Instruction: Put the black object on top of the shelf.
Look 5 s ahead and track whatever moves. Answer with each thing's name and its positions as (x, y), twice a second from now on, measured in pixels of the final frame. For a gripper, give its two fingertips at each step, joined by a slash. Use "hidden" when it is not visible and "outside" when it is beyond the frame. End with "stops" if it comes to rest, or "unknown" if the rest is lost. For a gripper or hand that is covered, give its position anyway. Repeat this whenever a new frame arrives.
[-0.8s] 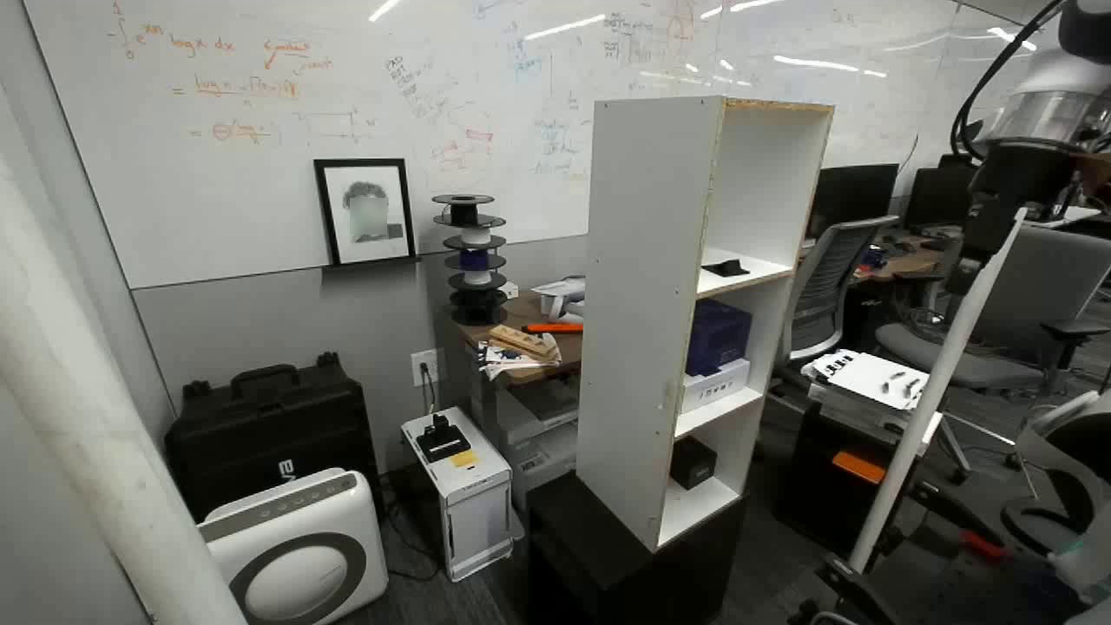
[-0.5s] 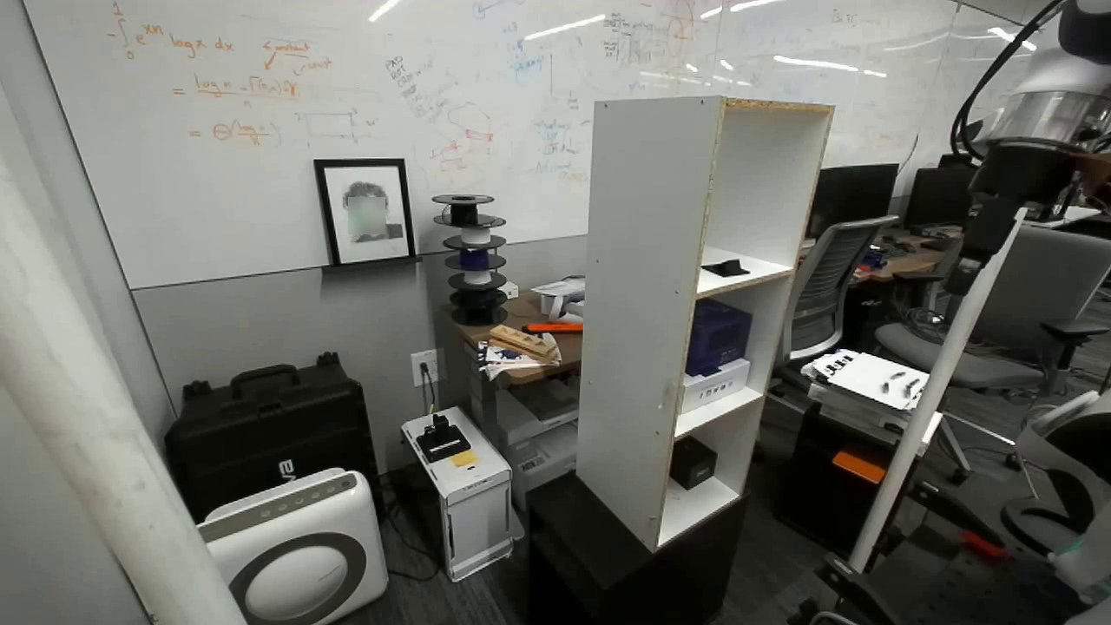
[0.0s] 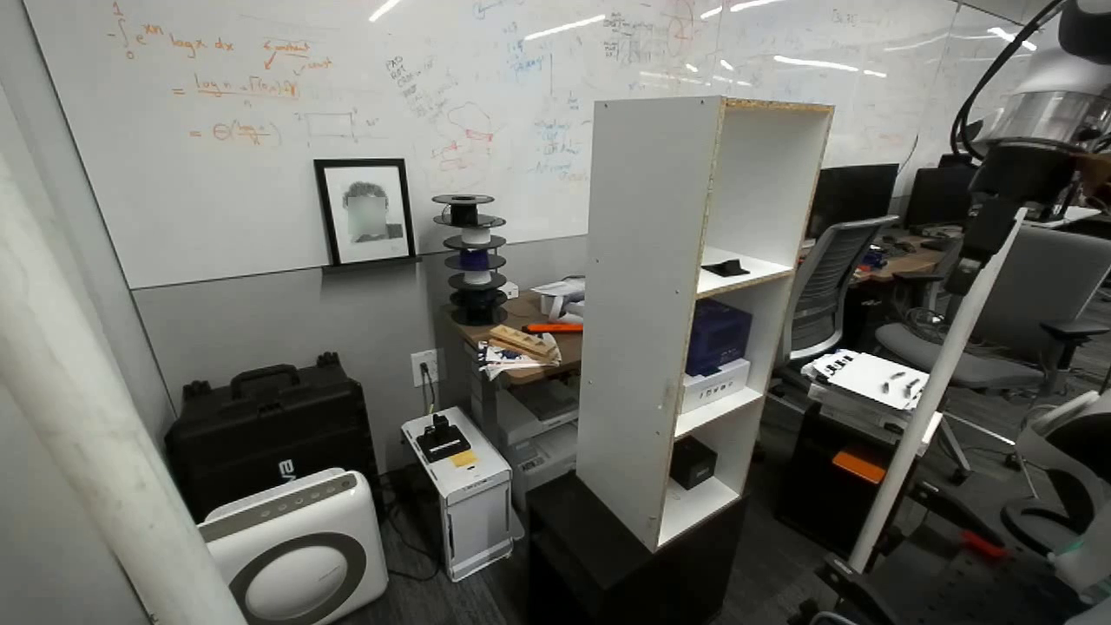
small black plastic piece: (726, 267) (726, 267) (726, 267) (726, 267) (726, 267) (726, 267) (734, 267) (790, 273) (870, 264) (900, 144) (863, 85)
gripper: (957, 295)/(957, 295) (954, 292)/(952, 293) (895, 251)/(872, 258) (826, 246)/(794, 252) (776, 248)/(742, 252) (745, 259)/(719, 262) (733, 266)/(722, 267) (796, 279)/(784, 279) (872, 262)/(861, 265) (906, 138)/(894, 139) (873, 54)/(861, 50)

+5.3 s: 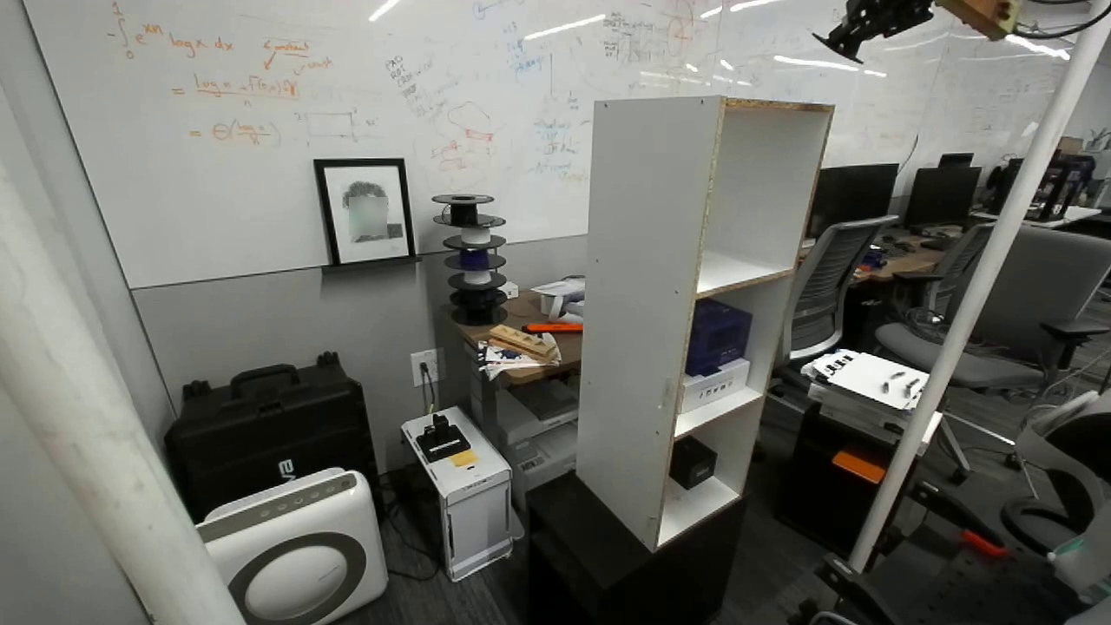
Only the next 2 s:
small black plastic piece: (838, 45) (788, 69) (766, 95) stops
gripper: (843, 47)/(831, 42) (794, 73)/(782, 69) (789, 93)/(758, 84) (840, 118)/(806, 110) (917, 197)/(889, 188)

